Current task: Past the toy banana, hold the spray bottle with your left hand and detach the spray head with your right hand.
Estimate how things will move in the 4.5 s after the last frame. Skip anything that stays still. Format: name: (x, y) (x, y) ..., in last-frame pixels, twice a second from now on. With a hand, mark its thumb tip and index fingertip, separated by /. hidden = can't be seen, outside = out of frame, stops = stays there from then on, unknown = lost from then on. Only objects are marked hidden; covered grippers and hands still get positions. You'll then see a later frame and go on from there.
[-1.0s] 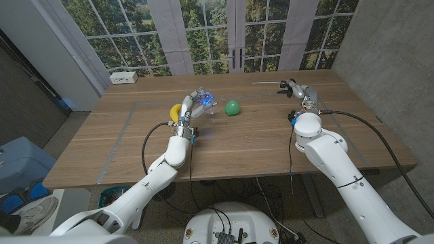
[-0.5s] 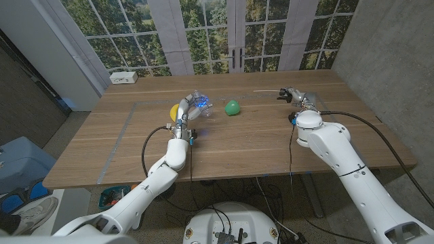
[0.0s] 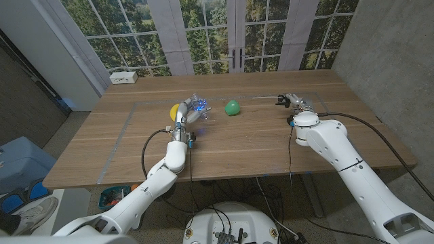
black spray head with tube: (281, 100) (280, 106) (280, 110) (280, 115) stops
left robot hand: (210, 108)/(203, 100) (210, 113)/(202, 104) (211, 115)/(203, 106) (212, 116)/(204, 105) (213, 115)/(204, 103) (214, 114)/(200, 100) (214, 106)/(199, 94) (209, 98)/(197, 88) (203, 92)/(194, 85) (195, 88)/(192, 83)
right robot hand: (285, 98)/(281, 96) (283, 104)/(279, 101) (283, 108)/(279, 105) (283, 111)/(280, 107) (285, 112)/(281, 105) (287, 109)/(280, 102) (288, 104)/(282, 96) (289, 99)/(281, 89) (288, 95)/(284, 83) (284, 91)/(285, 80)

